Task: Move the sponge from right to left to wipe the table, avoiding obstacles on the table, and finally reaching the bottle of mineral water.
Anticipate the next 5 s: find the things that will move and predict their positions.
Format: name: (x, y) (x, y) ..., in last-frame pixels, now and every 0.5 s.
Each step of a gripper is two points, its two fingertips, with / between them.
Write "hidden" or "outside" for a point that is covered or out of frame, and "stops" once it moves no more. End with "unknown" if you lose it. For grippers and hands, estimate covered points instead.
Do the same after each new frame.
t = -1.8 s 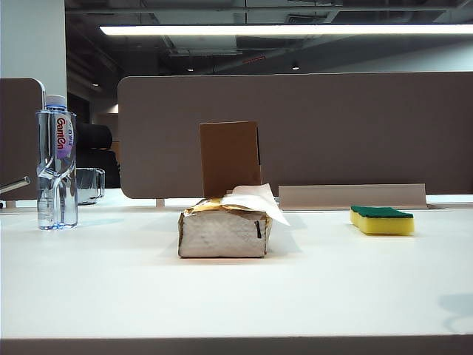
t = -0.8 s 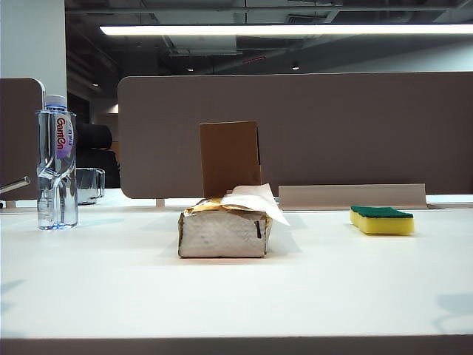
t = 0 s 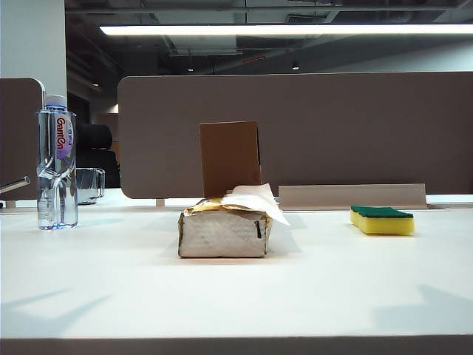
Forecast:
yellow and green sponge: (382, 220) (382, 220) (382, 220) (382, 220) (382, 220) (382, 220) (382, 220) (383, 219) (385, 218) (398, 222) (425, 231)
right gripper: outside outside outside (423, 60)/(472, 77) (390, 133)/(435, 147) (371, 194)/(414, 208) (371, 212)/(412, 225) (383, 213)/(401, 220) (390, 214)/(397, 219) (401, 216)/(410, 222) (430, 226)/(440, 232)

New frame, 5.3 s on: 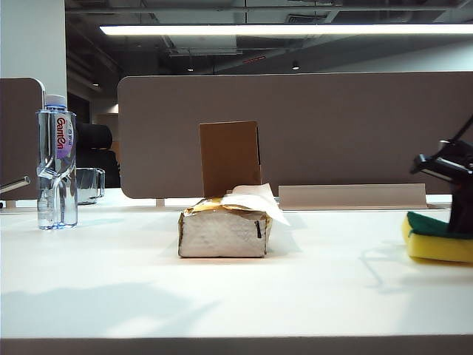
yellow and green sponge: (443, 237) (467, 250) (472, 261) (454, 266) (378, 268) (251, 268) (210, 271) (190, 276) stops
right gripper: (449, 232)/(460, 239) (472, 240)/(472, 247) outside (454, 257)/(457, 265) (380, 260)/(392, 268) (263, 261)/(273, 269) (226, 264)/(240, 272) (200, 260)/(237, 278) (205, 240)/(251, 261) (253, 179)/(296, 200) (342, 116)/(380, 134)

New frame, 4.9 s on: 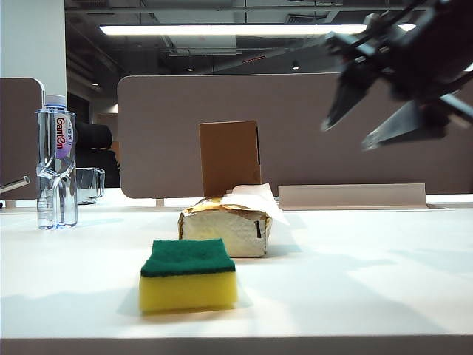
right gripper: (324, 129)/(363, 147) (396, 74)/(431, 92) (449, 11)/(472, 28) outside outside outside outside outside outside outside outside
left gripper: outside outside outside outside outside outside (40, 6)/(5, 86) (109, 65)/(70, 134) (169, 141)/(122, 194) (183, 202)/(132, 252) (202, 224)/(146, 270)

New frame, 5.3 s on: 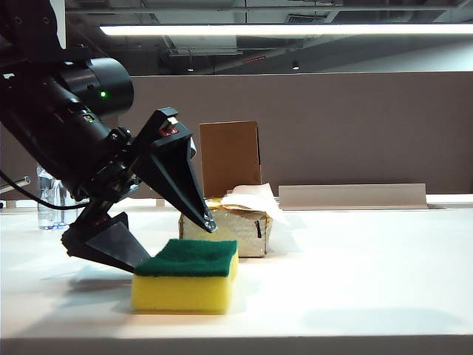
yellow and green sponge: (186, 276) (188, 278) (177, 275) (126, 273) (83, 271) hidden hidden (13, 242) (40, 231) (45, 227) (49, 228)
left gripper: (214, 230)/(154, 274) (188, 263)/(160, 275) (167, 265)/(153, 274) (115, 262)/(101, 273) (72, 260)/(58, 271) outside outside outside (32, 225)/(21, 233) (36, 221)/(27, 229) (39, 221)/(23, 233)

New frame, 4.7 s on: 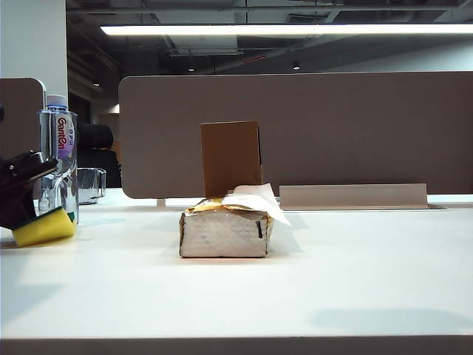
left gripper: (36, 221)/(27, 229) (40, 220)/(21, 235) (40, 195)/(13, 211) (41, 136)/(13, 152) (39, 26)/(10, 42) outside outside outside outside outside outside

